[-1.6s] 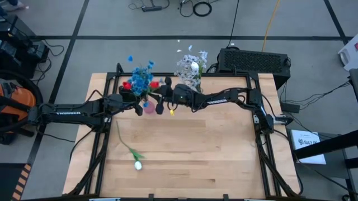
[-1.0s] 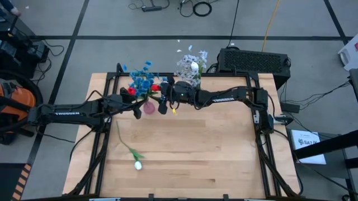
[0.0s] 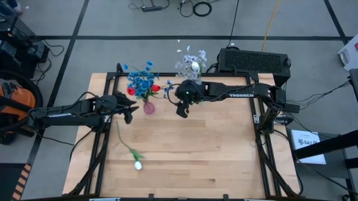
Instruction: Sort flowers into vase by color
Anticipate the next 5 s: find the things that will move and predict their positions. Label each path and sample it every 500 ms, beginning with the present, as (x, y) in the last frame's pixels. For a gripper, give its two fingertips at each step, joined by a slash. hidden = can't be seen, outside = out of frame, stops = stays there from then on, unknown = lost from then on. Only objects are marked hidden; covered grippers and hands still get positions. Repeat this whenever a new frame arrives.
white tulip with green stem: (131, 150) (131, 150) (131, 150) (131, 150) (131, 151) (142, 153) (170, 142) (189, 123) (199, 108) (201, 105) (202, 105)
robot's left gripper: (136, 101)/(139, 106) (137, 117)/(139, 122) (130, 129)/(130, 134) (128, 144)/(126, 148) (132, 147)/(130, 152) (135, 152)/(135, 153) (169, 147)/(169, 147) (195, 124)/(195, 124) (200, 110)/(200, 110) (204, 104)/(204, 104) (203, 106)/(203, 106)
robot's right gripper: (174, 104)/(177, 97) (180, 111)/(182, 105) (188, 122)/(192, 116) (195, 136)/(200, 130) (207, 144)/(210, 136) (222, 141)/(223, 133) (218, 133)/(218, 126) (218, 121)/(218, 115) (211, 116)/(212, 109) (202, 110)/(205, 103) (202, 107)/(205, 100)

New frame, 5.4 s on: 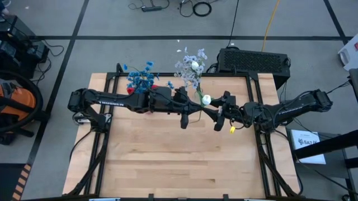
white tulip with green stem: (202, 105) (202, 104) (201, 103) (201, 102) (201, 102) (201, 104) (202, 104) (206, 92) (210, 74) (203, 68) (199, 72)
robot's left gripper: (202, 107)/(202, 107) (202, 105)/(202, 105) (200, 104)/(200, 104) (200, 104)/(200, 104) (200, 106)/(200, 106) (200, 106)/(201, 109) (187, 103)/(188, 109) (166, 109)/(167, 114) (162, 112)/(162, 117) stops
robot's right gripper: (202, 107)/(204, 100) (203, 110)/(206, 103) (209, 104)/(212, 97) (198, 106)/(201, 99) (197, 102)/(198, 100) (197, 102)/(198, 102) (199, 102)/(199, 102) (201, 94)/(201, 93) (211, 66)/(212, 65) (202, 64)/(202, 64) (195, 70)/(195, 69)

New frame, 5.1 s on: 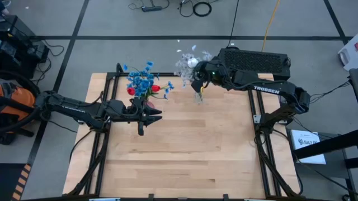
robot's left gripper: (162, 112)/(162, 117) (162, 112)/(162, 117) (162, 112)/(162, 117) (162, 112)/(162, 117) (159, 115)/(159, 120) (144, 112)/(144, 118) (137, 111)/(137, 116) (138, 119)/(137, 125) stops
robot's right gripper: (195, 71)/(195, 70) (196, 74)/(198, 72) (200, 77)/(205, 72) (226, 83)/(231, 78) (220, 100)/(223, 95) (209, 108)/(211, 102) stops

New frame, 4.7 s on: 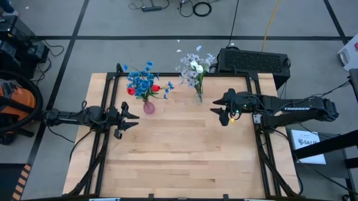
robot's right gripper: (210, 110)/(212, 103) (210, 112)/(212, 105) (213, 121)/(214, 114) (223, 121)/(224, 114) (226, 118)/(227, 111) (225, 120)/(224, 113) stops

